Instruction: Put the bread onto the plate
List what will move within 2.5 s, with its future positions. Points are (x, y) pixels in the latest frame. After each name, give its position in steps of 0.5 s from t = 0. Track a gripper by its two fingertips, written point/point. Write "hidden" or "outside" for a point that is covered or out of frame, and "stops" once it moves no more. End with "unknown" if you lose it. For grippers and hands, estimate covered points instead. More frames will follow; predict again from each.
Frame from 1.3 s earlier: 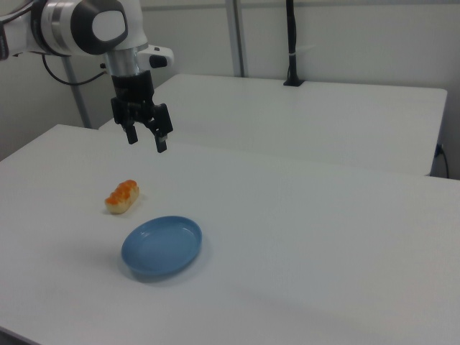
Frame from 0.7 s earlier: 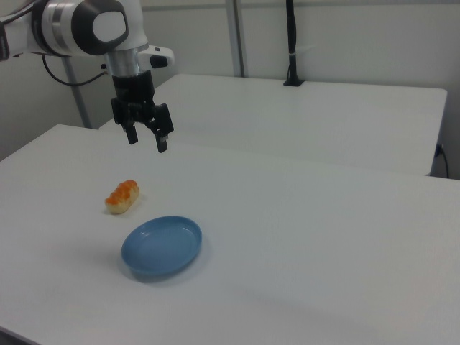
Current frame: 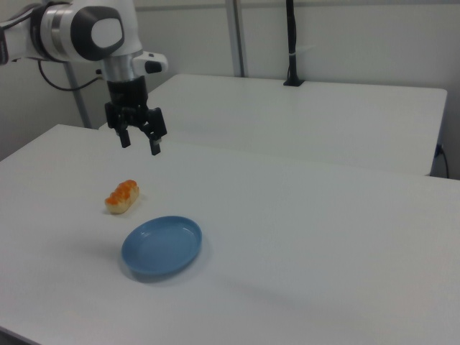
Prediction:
orange-topped bread roll: (122, 197) (123, 194) (124, 190) (125, 187) (137, 212) (151, 239)
gripper: (157, 154)/(129, 147) (134, 169)/(108, 164) (131, 196)/(110, 191) (133, 191)/(124, 189) (153, 199)/(142, 197) (164, 245)/(150, 243)

